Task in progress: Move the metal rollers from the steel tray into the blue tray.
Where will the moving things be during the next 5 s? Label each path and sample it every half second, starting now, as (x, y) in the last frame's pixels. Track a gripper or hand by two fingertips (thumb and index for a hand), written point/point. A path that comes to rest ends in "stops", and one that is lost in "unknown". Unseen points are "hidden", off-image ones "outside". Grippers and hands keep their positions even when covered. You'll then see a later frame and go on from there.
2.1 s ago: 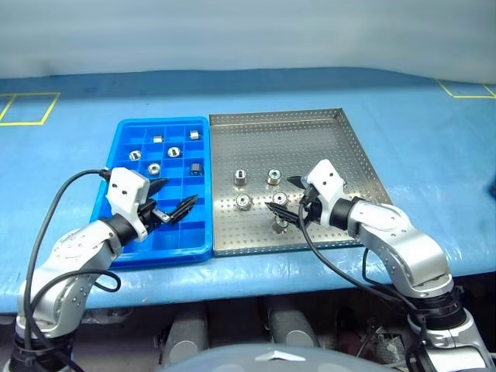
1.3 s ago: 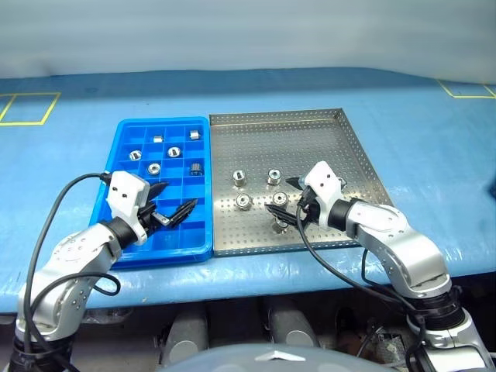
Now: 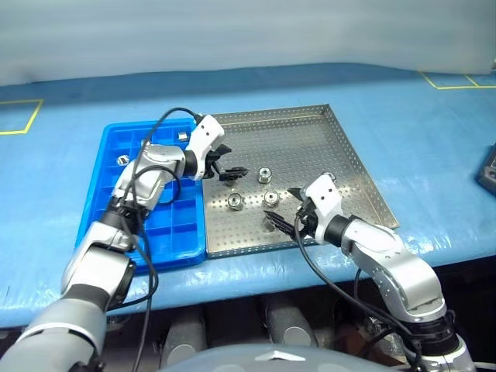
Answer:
metal roller: (230, 178) (210, 165) (190, 147) (165, 141) (119, 183) (118, 185) (121, 184) hidden hidden (102, 205) (98, 207)
metal roller: (235, 202) (231, 202) (230, 202) (232, 202) (247, 202) (246, 202) (243, 202) (242, 202) (236, 202) (228, 202) (226, 194)
metal roller: (264, 175) (260, 175) (259, 175) (261, 175) (279, 176) (277, 176) (273, 176) (272, 176) (266, 175) (258, 174) hidden
metal roller: (271, 198) (267, 198) (265, 198) (264, 198) hidden hidden (279, 200) (278, 200) (272, 199) (264, 198) (260, 199)
metal roller: (270, 223) (266, 222) (265, 222) (264, 222) hidden hidden (280, 223) (279, 222) (273, 222) (264, 221) (262, 220)
left gripper: (232, 150)/(249, 170) (214, 145)/(230, 159) (192, 131)/(208, 141) (165, 130)/(180, 135) (117, 177)/(133, 176) (114, 180)/(136, 179) (133, 170)/(159, 174) (175, 149)/(202, 167) (217, 162)/(233, 189) (228, 184)/(237, 212) (225, 191)/(232, 220)
right gripper: (263, 210)/(288, 189) (261, 209)/(285, 188) (257, 208)/(281, 186) (251, 208)/(274, 185) (238, 210)/(259, 186) (240, 210)/(260, 186) (244, 210)/(265, 186) (248, 211)/(269, 187) (257, 211)/(281, 189) (262, 211)/(288, 191) (261, 211)/(287, 190)
hand on the right: outside outside outside outside outside outside outside outside outside (281, 177)/(272, 170) (233, 199)/(217, 189)

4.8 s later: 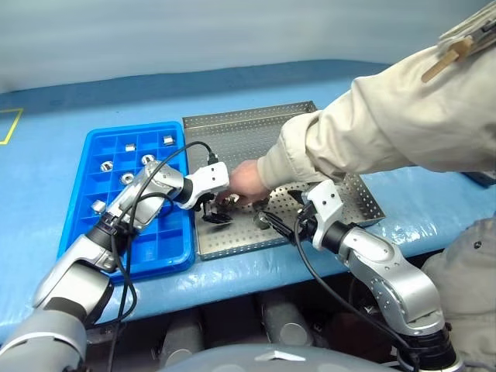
metal roller: (98, 207) (98, 207) (98, 207) (99, 206) hidden (90, 212) (89, 213) hidden hidden hidden hidden
metal roller: (226, 202) (226, 183) (226, 171) (226, 172) (221, 172) (214, 176) (209, 177) (197, 156) (154, 179) (141, 205) (143, 210)
metal roller: hidden hidden (253, 175) (253, 174) (253, 174) (247, 174) (245, 174) (247, 174) (269, 175) stops
metal roller: (260, 199) (260, 198) (260, 197) (261, 197) (261, 197) (255, 196) (253, 196) (256, 197) hidden hidden (278, 201)
left gripper: (225, 191)/(233, 220) (224, 191)/(232, 221) (224, 191)/(231, 221) (227, 187)/(234, 215) (220, 147)/(236, 170) (218, 165)/(228, 182) (217, 169)/(224, 183) (203, 145)/(215, 158) (155, 170)/(171, 176) (139, 198)/(156, 199) (140, 183)/(171, 185)
right gripper: (261, 211)/(288, 191) (261, 210)/(287, 190) (261, 210)/(286, 189) (258, 208)/(283, 187) (258, 208)/(283, 187) (260, 210)/(285, 190) (260, 209)/(285, 189) (245, 207)/(270, 185) (223, 213)/(244, 186) (220, 217)/(241, 189) (234, 214)/(256, 188)
hand on the right: (235, 205)/(218, 198) (231, 191)/(217, 176) (248, 167)/(240, 152) (449, 257)/(444, 251) (470, 284)/(465, 280) (469, 287)/(464, 282) (466, 286)/(461, 282) (463, 289)/(458, 284) (478, 314)/(473, 310) (482, 323)/(478, 319) (479, 319)/(474, 315)

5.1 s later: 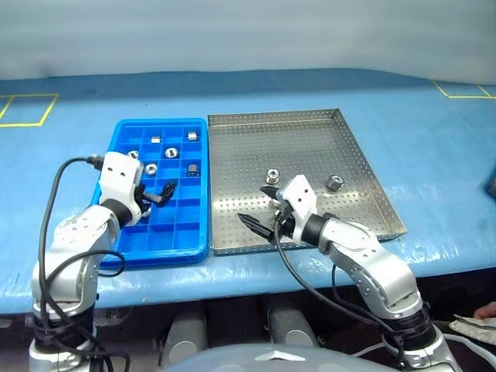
metal roller: (144, 210) hidden (109, 231) (108, 233) stops
metal roller: (272, 176) (260, 174) (243, 174) (248, 176) (262, 179) (268, 181) stops
metal roller: (278, 201) (267, 198) (252, 196) (248, 196) (248, 196) (249, 196) (249, 195) (249, 194) (257, 191) stops
metal roller: hidden (267, 220) (254, 218) (250, 218) stops
left gripper: (141, 177)/(175, 181) (201, 143)/(231, 153) (224, 150)/(247, 160) (228, 159)/(249, 170) (227, 168)/(248, 180) (230, 169)/(250, 182) (236, 161)/(257, 176) (245, 160)/(267, 177) (250, 175)/(266, 196) (249, 179)/(263, 202) (250, 181)/(262, 198)
right gripper: (237, 213)/(260, 188) (256, 211)/(280, 188) (256, 211)/(281, 190) (255, 212)/(281, 191) (254, 213)/(279, 191) stops
hand on the right: (478, 319)/(474, 314) (459, 298)/(453, 294) (399, 224)/(390, 222) (334, 189)/(324, 183) (290, 186)/(277, 175) (301, 203)/(289, 191) (372, 246)/(363, 237) (439, 295)/(432, 288) outside outside outside

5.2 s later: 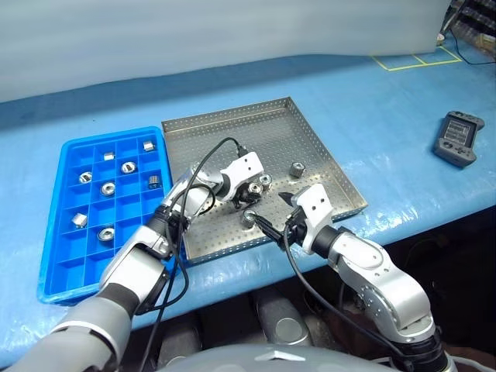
metal roller: (79, 220) (82, 219) (93, 211) (99, 207) (99, 207) (99, 207) (100, 206) (101, 205) stops
metal roller: (105, 234) (108, 232) hidden (124, 222) stops
metal roller: (265, 182) (240, 158) (212, 138) (209, 141) (223, 153) (232, 156) (237, 154) (235, 159) (233, 162) (232, 161) (233, 155)
metal roller: (254, 190) (233, 169) (210, 155) (209, 160) (222, 171) (229, 176) (232, 177) (231, 179) (230, 180) (229, 180) (227, 177)
metal roller: (248, 219) (250, 219) (258, 219) (263, 220) stops
left gripper: (251, 182)/(261, 197) (228, 163)/(243, 174) (204, 148)/(224, 157) (203, 153)/(225, 160) (217, 163)/(237, 174) (224, 166)/(243, 182) (226, 167)/(244, 184) (226, 169)/(244, 185) (225, 171)/(244, 186) (224, 171)/(242, 187) (222, 167)/(240, 185)
right gripper: (252, 215)/(278, 194) (247, 202)/(275, 186) (242, 176)/(270, 171) (231, 143)/(257, 153) (220, 133)/(242, 150) (218, 141)/(240, 156) (220, 152)/(244, 162) (223, 149)/(241, 164) (224, 148)/(241, 161) (220, 148)/(242, 153) (216, 146)/(237, 146)

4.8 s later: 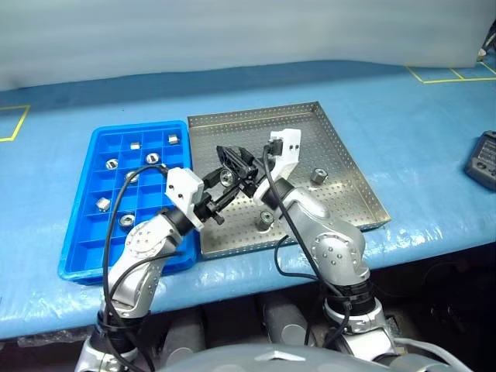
metal roller: (103, 204) (104, 204) (104, 203) (104, 204) (104, 204) (104, 203) (107, 202) (106, 202) hidden (134, 187) (134, 187)
metal roller: (127, 220) (127, 220) (128, 220) (128, 220) (128, 220) (128, 220) (130, 219) hidden hidden (154, 205) (154, 205)
metal roller: (233, 157) (233, 152) (234, 147) (236, 142) (239, 142) (241, 141) (278, 135) (287, 136) (259, 144) (230, 153) (222, 157)
metal roller: (228, 177) (228, 173) (229, 165) (230, 160) (229, 157) (228, 154) (198, 145) (165, 145) (130, 174) (103, 219) (110, 227)
left gripper: (222, 168)/(240, 185) (222, 163)/(240, 180) (222, 157)/(241, 173) (222, 153)/(243, 167) (221, 151)/(242, 162) (219, 150)/(242, 158) (189, 143)/(213, 144) (158, 143)/(180, 142) (121, 175)/(148, 173) (93, 221)/(120, 215) (96, 220)/(124, 216)
right gripper: (217, 146)/(239, 147) (219, 141)/(237, 146) (224, 133)/(237, 145) (229, 126)/(238, 144) (231, 125)/(239, 144) (233, 125)/(241, 143) (275, 121)/(280, 138) (281, 123)/(288, 136) (243, 136)/(264, 136) (214, 151)/(234, 145) (206, 157)/(226, 149)

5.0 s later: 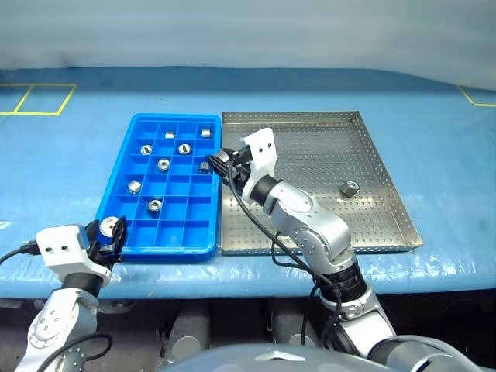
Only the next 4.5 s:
metal roller: (134, 187) (134, 187) (139, 185) (146, 182) (153, 179) (145, 182) (127, 190) stops
metal roller: (154, 205) (154, 205) (159, 204) (165, 201) (171, 198) (172, 198) hidden hidden hidden (145, 210)
metal roller: (222, 157) (219, 155) (210, 162) (206, 172) (202, 182) (189, 184) (175, 188) stops
metal roller: (110, 227) (118, 230) (126, 228) (132, 224) (139, 220) (139, 220) hidden (111, 240) stops
metal roller: hidden (286, 228) hidden hidden hidden hidden (283, 224) (279, 222) (279, 220) (280, 218)
left gripper: (96, 220)/(124, 216) (81, 196)/(123, 191) (93, 192)/(138, 191) (113, 200)/(157, 201) (133, 207)/(176, 211) (150, 194)/(189, 202) (176, 187)/(211, 201) (185, 191)/(218, 208) (187, 199)/(220, 219) (189, 206)/(221, 230)
right gripper: (206, 157)/(226, 149) (202, 155)/(221, 146) (193, 162)/(211, 151) (186, 171)/(204, 159) (179, 180)/(197, 168) (208, 172)/(231, 160) (250, 191)/(273, 177) (264, 216)/(282, 199) (267, 218)/(281, 201) (270, 221)/(280, 203)

